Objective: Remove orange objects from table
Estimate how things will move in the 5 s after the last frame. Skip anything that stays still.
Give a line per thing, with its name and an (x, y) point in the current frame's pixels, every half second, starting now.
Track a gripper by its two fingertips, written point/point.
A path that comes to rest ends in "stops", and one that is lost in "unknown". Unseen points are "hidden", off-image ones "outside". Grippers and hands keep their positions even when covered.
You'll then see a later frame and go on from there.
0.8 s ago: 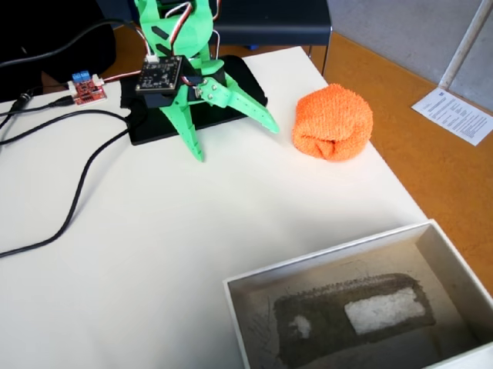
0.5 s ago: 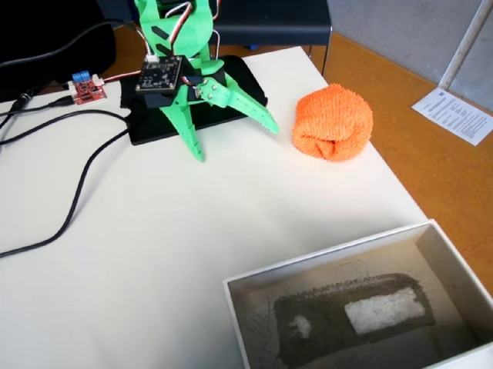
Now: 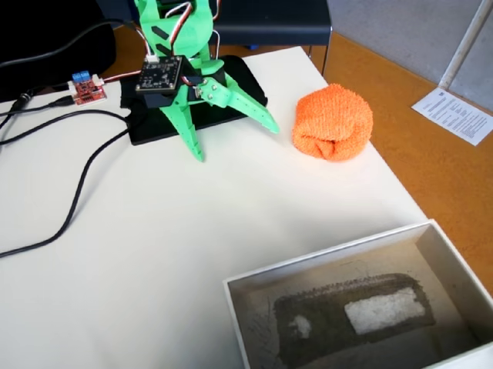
green robot gripper: (202, 161)/(278, 131) (202, 161)/(278, 131) (202, 161)/(278, 131) (203, 161)/(279, 131) (207, 160)/(282, 129) (207, 159)/(286, 114) (283, 92)/(353, 22) (293, 89)/(343, 18) (294, 110)/(325, 42) (309, 133)/(328, 73) (325, 155)/(336, 103)

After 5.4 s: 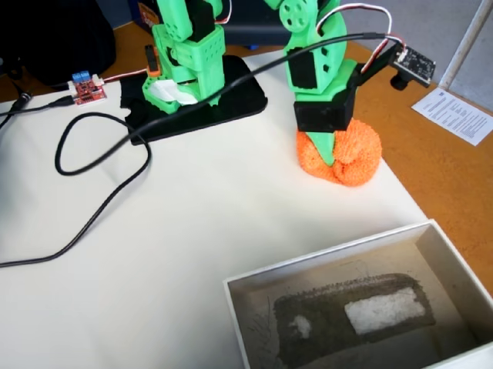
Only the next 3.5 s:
orange rolled-up cloth: (340, 150) (322, 189) (353, 242) (409, 248) (440, 191) (476, 19) hidden hidden
green robot gripper: (330, 165)/(344, 123) (296, 197)/(330, 159) (310, 257)/(346, 206) (370, 272)/(388, 212) (404, 261)/(408, 201) outside outside (218, 193)/(280, 161)

